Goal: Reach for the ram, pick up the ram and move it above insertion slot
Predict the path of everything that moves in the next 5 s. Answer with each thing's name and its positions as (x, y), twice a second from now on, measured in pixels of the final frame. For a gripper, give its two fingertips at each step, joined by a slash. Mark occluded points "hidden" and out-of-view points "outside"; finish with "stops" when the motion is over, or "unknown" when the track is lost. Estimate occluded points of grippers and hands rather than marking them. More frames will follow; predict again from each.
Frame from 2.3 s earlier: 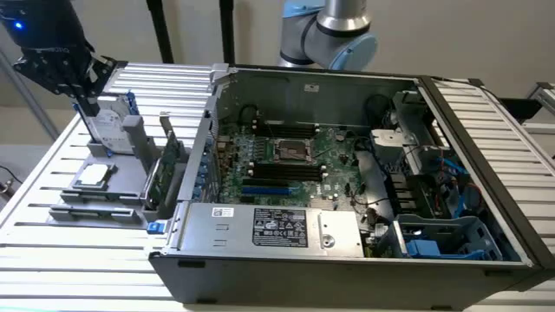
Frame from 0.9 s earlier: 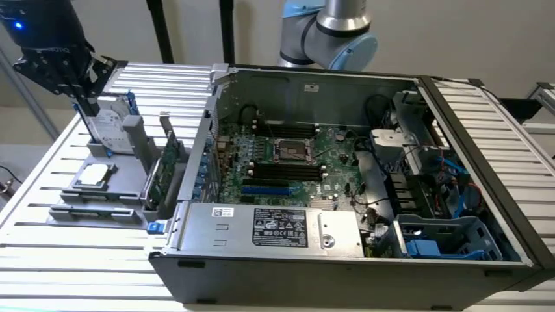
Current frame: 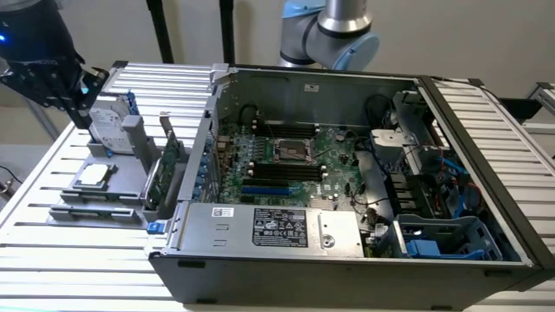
black robot gripper: (82, 128)/(88, 127) (78, 135)/(83, 133) (73, 141)/(78, 139) (68, 147)/(73, 145) (65, 151)/(70, 149) stops

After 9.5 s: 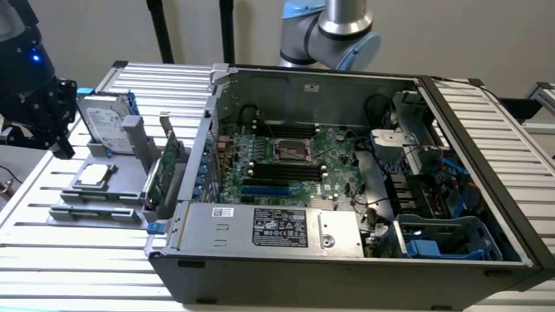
black robot gripper: (67, 159)/(72, 155) (66, 160)/(72, 155) (62, 165)/(74, 151) (64, 169)/(77, 155) (66, 174)/(79, 159) (69, 179)/(81, 164) (72, 184)/(83, 168) (74, 188)/(85, 173) (77, 192)/(87, 177) (80, 197)/(89, 182) (82, 201)/(91, 186)

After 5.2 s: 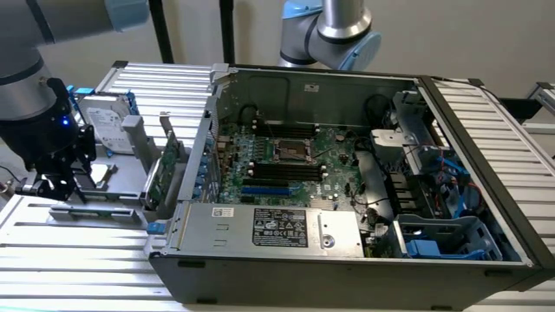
black robot gripper: (83, 203)/(92, 188) (86, 206)/(95, 191) (89, 209)/(97, 194) (91, 212)/(100, 197) (93, 215)/(101, 200) (95, 217)/(103, 202) (96, 218)/(104, 204) stops

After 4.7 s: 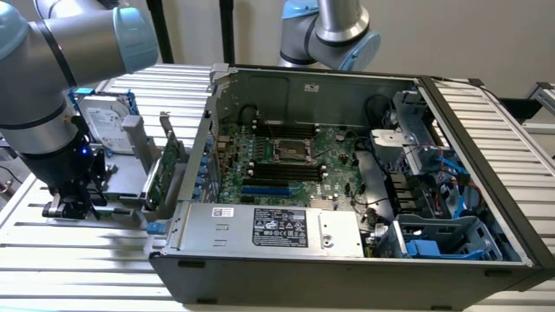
green RAM stick: (93, 212) (93, 212) (93, 212) (93, 212) (93, 212) (92, 212) (90, 209) (88, 206) (85, 201) (83, 195) (83, 187)
black robot gripper: (98, 219)/(106, 205) (99, 219)/(106, 206) (101, 218)/(106, 208) (102, 216)/(105, 211) (103, 215)/(105, 212) (102, 214)/(104, 212) (101, 212)/(102, 209) (99, 209)/(101, 206) (95, 203)/(96, 201) (92, 197)/(93, 194) (92, 189)/(94, 186)

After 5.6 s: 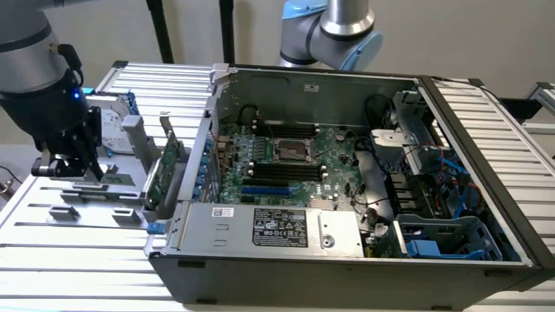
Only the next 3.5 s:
green RAM stick: (91, 178) (99, 169) (108, 161) (118, 153) (129, 144) (140, 136) (153, 129) (171, 127)
black robot gripper: (100, 179)/(101, 177) (107, 171)/(109, 168) (116, 162)/(118, 160) (128, 154)/(129, 151) (139, 146)/(141, 143) (150, 138)/(152, 135) (163, 131)/(165, 128) (180, 129)/(181, 126)

